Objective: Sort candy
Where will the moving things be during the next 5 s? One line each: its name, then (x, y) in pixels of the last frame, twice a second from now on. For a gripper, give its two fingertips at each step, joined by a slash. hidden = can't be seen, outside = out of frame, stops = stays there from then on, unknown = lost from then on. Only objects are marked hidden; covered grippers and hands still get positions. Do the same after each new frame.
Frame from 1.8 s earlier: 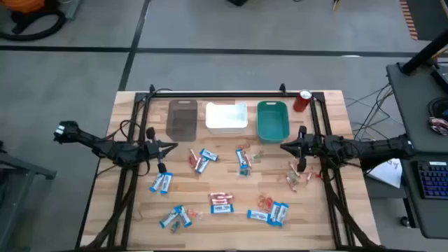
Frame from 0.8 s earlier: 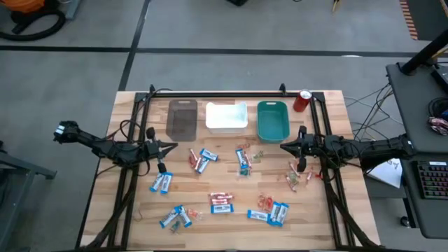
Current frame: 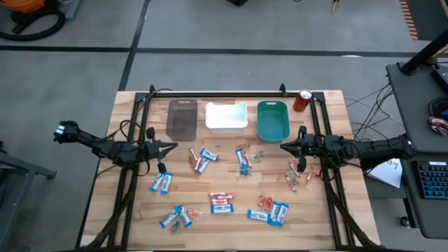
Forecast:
robot's left gripper: (178, 145)/(178, 145) (173, 136)/(173, 136) (179, 148)/(179, 148) (184, 150)/(184, 150) (192, 154)/(192, 154) stops
robot's right gripper: (279, 148)/(279, 147) (279, 147)/(279, 147) (281, 157)/(281, 157) (280, 152)/(280, 152) (273, 157)/(273, 157) (264, 156)/(264, 156) (252, 156)/(252, 155) (254, 172)/(254, 171) (248, 166)/(248, 165) (246, 176)/(246, 167) (244, 177)/(244, 171)

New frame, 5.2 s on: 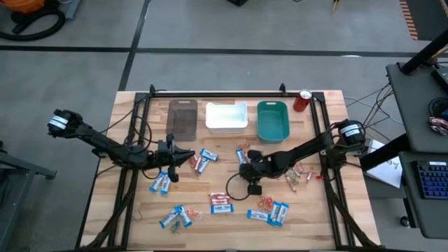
blue and white candy bar: (166, 183) (166, 183) (166, 183) (166, 183) (166, 183) (166, 183) hidden hidden hidden hidden (179, 162)
robot's left gripper: (195, 153)/(195, 153) (195, 153)/(195, 153) (197, 152)/(197, 153) (200, 154)/(200, 154) (201, 166)/(201, 166) (193, 169)/(193, 169) (176, 181)/(176, 181) (167, 180)/(170, 183) (165, 179)/(169, 182) (169, 182)/(169, 182) (177, 173)/(177, 173)
robot's right gripper: (244, 175)/(244, 174) (239, 169)/(239, 169) (264, 123)/(265, 123) (271, 115)/(273, 114) (259, 126)/(263, 121) (251, 145)/(253, 140) (256, 150)/(259, 145) (256, 150)/(259, 145) stops

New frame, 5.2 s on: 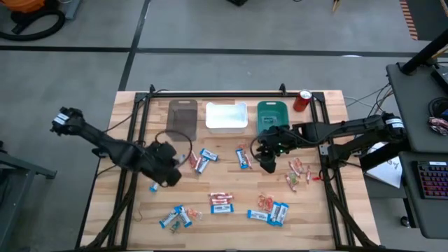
blue and white candy bar: (179, 162) (176, 115) hidden hidden (186, 117) stops
robot's left gripper: (179, 160)/(179, 160) (176, 116)/(176, 116) (177, 113)/(177, 113) (177, 115)/(178, 116) (182, 114)/(185, 117) (199, 142)/(199, 147) (200, 151)/(200, 157) stops
robot's right gripper: (255, 156)/(257, 151) (253, 156)/(254, 152) (253, 154)/(254, 150) (253, 153)/(254, 149) (253, 152)/(255, 148) (255, 159)/(257, 156) (260, 161)/(260, 157) (258, 159)/(258, 155) (257, 158)/(257, 158) (255, 156)/(255, 156) (243, 140)/(243, 140)

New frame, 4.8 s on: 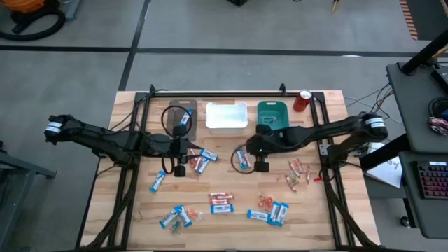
olive green wrapped candy: hidden (230, 124) hidden hidden hidden hidden (270, 118) stops
robot's left gripper: (202, 149)/(202, 155) (201, 145)/(202, 150) (201, 144)/(201, 150) (200, 144)/(201, 150) (201, 144)/(201, 150) (201, 145)/(201, 150) (202, 148)/(203, 153) (195, 162)/(197, 165) (200, 159)/(202, 163) stops
robot's right gripper: (250, 149)/(250, 149) (232, 124)/(232, 124) (228, 114)/(228, 114) (257, 103)/(257, 103) (270, 112)/(272, 111) (263, 120)/(266, 118) (254, 153)/(256, 150) (255, 160)/(257, 157) stops

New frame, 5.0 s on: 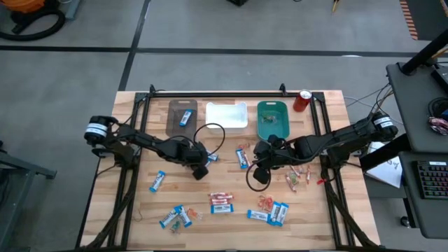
robot's left gripper: (198, 160)/(199, 162) (197, 160)/(197, 160) (206, 150)/(206, 150) (215, 134)/(216, 135) (225, 112)/(225, 113) (224, 112)/(225, 113) (221, 114)/(223, 118) (221, 134)/(222, 138) (213, 152)/(213, 156) (212, 148)/(212, 152) (210, 139)/(211, 143)
robot's right gripper: (253, 162)/(254, 158) (253, 161)/(254, 158) (248, 159)/(249, 156) (241, 160)/(242, 157) (241, 160)/(241, 157) (241, 160)/(242, 157) (241, 162)/(242, 159) (245, 178)/(246, 176) (272, 186)/(274, 184) (286, 217)/(290, 216) (278, 221)/(286, 220)

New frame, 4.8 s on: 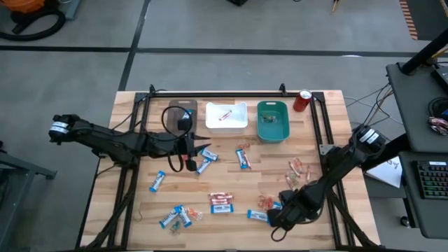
blue and white candy bar: hidden hidden hidden hidden (251, 194) (232, 191) (230, 191) (228, 188) (202, 152) (183, 126) hidden
robot's left gripper: (210, 139)/(211, 143) (210, 139)/(210, 143) (209, 140)/(210, 144) (209, 169)/(207, 173) (210, 172)/(208, 178) (223, 179)/(218, 188) (228, 185)/(224, 191) (223, 185)/(223, 185) (199, 149)/(199, 149) (178, 112)/(178, 112) (178, 110)/(180, 114)
robot's right gripper: (283, 224)/(290, 223) (278, 218)/(287, 217) (280, 214)/(281, 214) (281, 211)/(281, 211) (245, 194)/(246, 194) (229, 192)/(229, 192) (229, 192)/(229, 192) (227, 188)/(227, 186) (226, 169)/(227, 163) stops

